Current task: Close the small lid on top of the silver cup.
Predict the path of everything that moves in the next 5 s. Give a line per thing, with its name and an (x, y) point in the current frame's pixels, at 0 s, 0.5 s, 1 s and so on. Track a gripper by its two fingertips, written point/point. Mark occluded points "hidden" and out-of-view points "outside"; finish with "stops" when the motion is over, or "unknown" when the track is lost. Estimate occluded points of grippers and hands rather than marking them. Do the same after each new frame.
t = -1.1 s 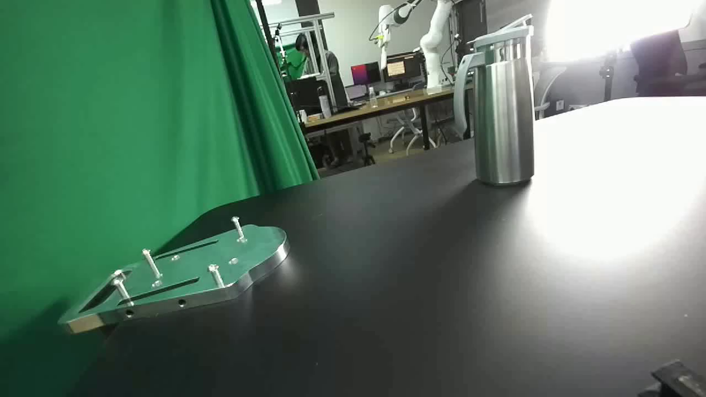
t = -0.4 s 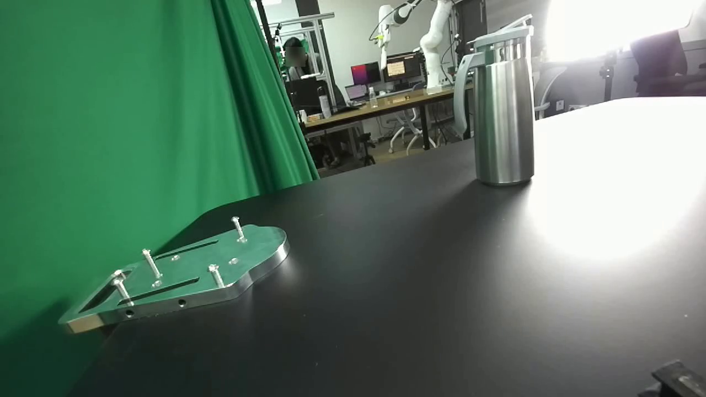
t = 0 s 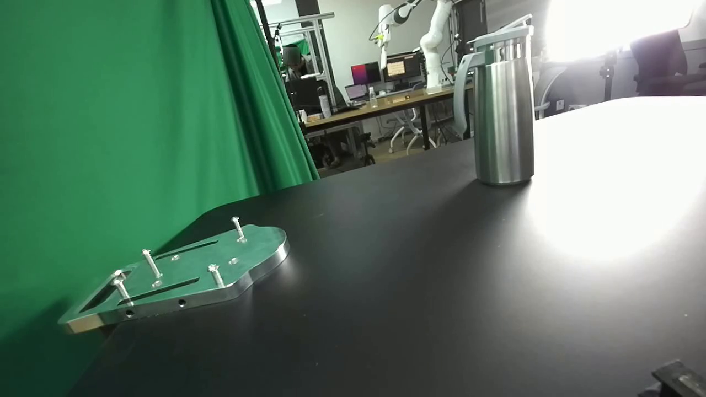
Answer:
black robot gripper: outside outside outside outside outside (524, 6)/(533, 4) (516, 9)/(525, 7) (516, 11)/(525, 9) (521, 14)/(530, 12) (530, 27)/(538, 26) (531, 37)/(538, 36)

